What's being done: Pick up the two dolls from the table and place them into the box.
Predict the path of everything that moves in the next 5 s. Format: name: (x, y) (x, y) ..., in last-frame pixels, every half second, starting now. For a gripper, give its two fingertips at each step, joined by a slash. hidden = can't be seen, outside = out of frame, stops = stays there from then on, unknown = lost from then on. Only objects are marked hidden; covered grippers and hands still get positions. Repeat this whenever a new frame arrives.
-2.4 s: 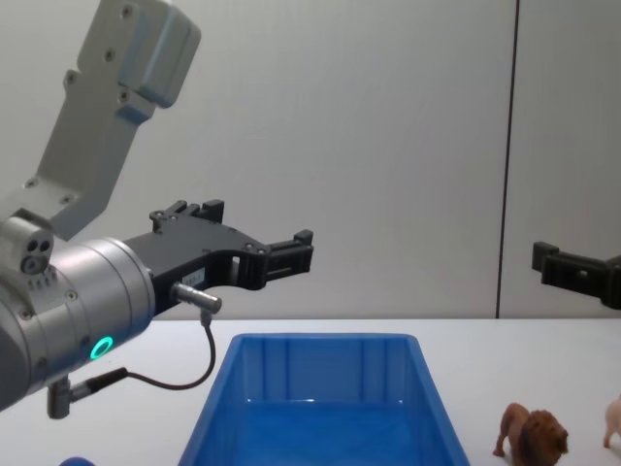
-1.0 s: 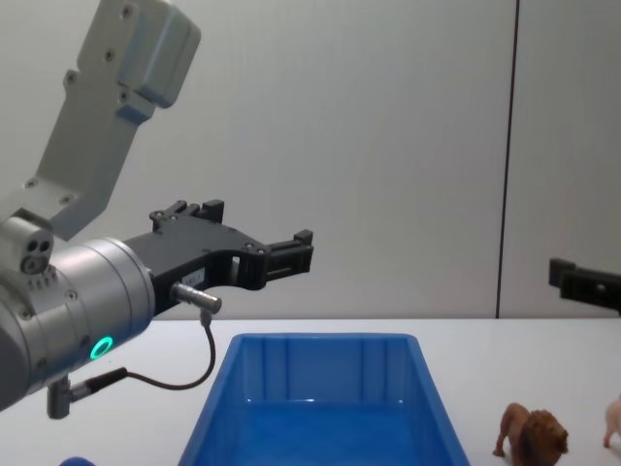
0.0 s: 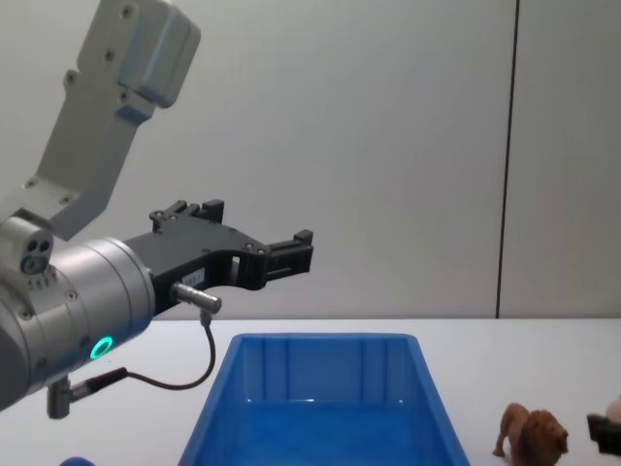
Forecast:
pink toy pig: (615, 423) (615, 423) (616, 422) (607, 356) (534, 300) (471, 319) (419, 375) (366, 430) (348, 449) stops
robot's right gripper: (596, 428)/outside (611, 463)/outside outside (619, 394)/outside (539, 319)/(567, 311) (431, 310)/(456, 300) (337, 353)/(384, 331) (376, 356)/(446, 326) (451, 385)/(526, 357) (493, 435)/(571, 409) (519, 462)/(571, 448)

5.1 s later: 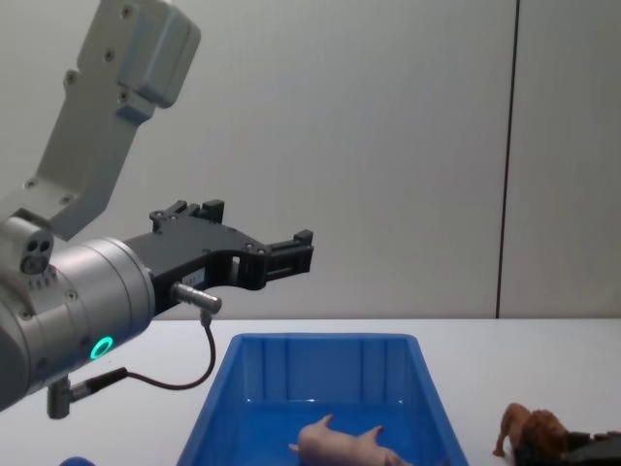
brown toy lion: (532, 438) (535, 407) (478, 326) (379, 323) (326, 411) (305, 447) stops
robot's left gripper: (220, 213)/(302, 243) (220, 213)/(302, 243) (220, 213)/(302, 243) (220, 213)/(302, 243) (220, 213)/(302, 243) (220, 213)/(302, 243) (216, 214)/(299, 244) (147, 256)/(233, 289) (57, 348)/(150, 376) (29, 420)/(122, 443) (41, 456)/outside
robot's right gripper: (522, 461)/(568, 448) (526, 420)/(559, 410) (470, 339)/(501, 329) (376, 332)/(407, 323) (327, 361)/(388, 340) (402, 348)/(471, 327) (484, 345)/(553, 325) (511, 344)/(581, 324) (519, 343)/(589, 324) stops

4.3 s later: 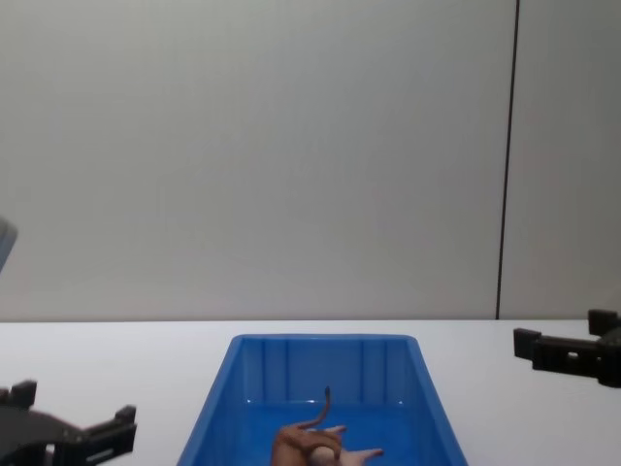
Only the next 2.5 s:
round blue toy: hidden (77, 464) (77, 464) (145, 445) (213, 426) (281, 407)
robot's left gripper: (32, 394)/(126, 418) (36, 444)/(127, 464) outside (84, 434)/(127, 444) (174, 318)/(214, 331) (279, 257)/(354, 283)

